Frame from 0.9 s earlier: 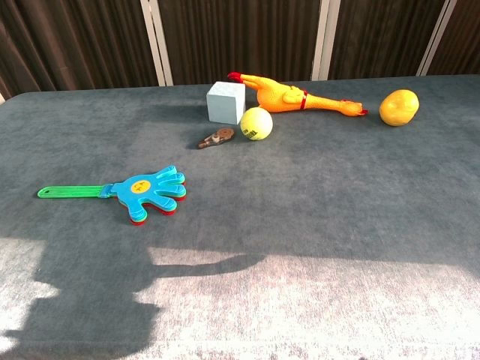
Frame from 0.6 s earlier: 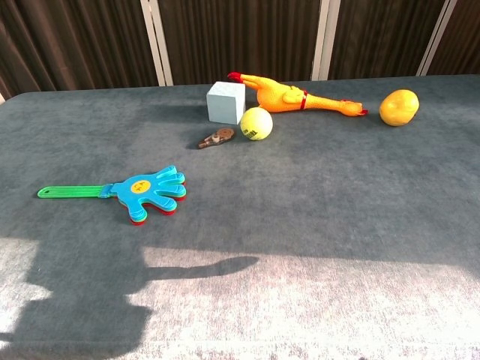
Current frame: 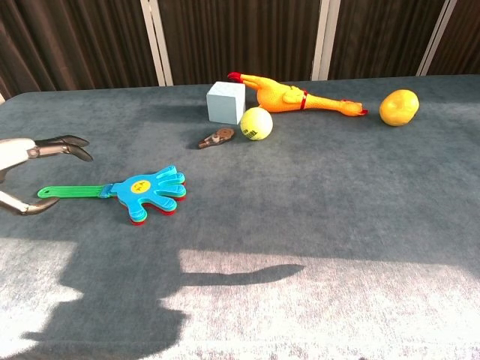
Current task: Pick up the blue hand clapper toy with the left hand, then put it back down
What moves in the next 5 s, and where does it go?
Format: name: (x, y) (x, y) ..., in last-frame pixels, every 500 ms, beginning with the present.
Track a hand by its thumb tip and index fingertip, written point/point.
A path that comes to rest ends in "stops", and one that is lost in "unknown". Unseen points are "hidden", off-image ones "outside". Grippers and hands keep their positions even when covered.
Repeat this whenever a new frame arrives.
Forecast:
blue hand clapper toy: (125, 193) (125, 193) (125, 193) (124, 189) (127, 171) (123, 131) (58, 61) (91, 125) (84, 79) (1, 83) (89, 139)
left robot hand: (59, 199)/(92, 160) (85, 196)/(109, 173) (101, 201)/(120, 183) (108, 195)/(119, 181) (107, 177)/(119, 161) (102, 145)/(111, 124) (47, 76)/(62, 70) (72, 134)/(90, 122) (60, 101)/(69, 77) (1, 63)/(13, 49) (70, 143)/(85, 126)

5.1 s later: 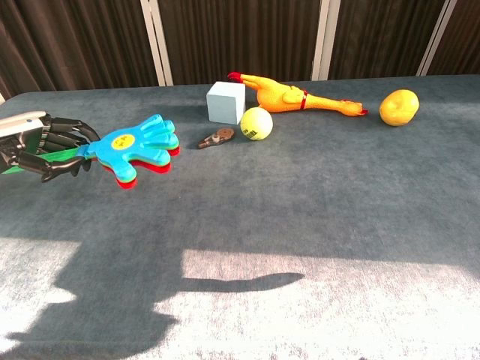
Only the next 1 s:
blue hand clapper toy: (107, 150) (113, 148) (128, 191)
left robot hand: (84, 159)/(100, 142) (92, 160)/(107, 141) (111, 190)/(127, 148)

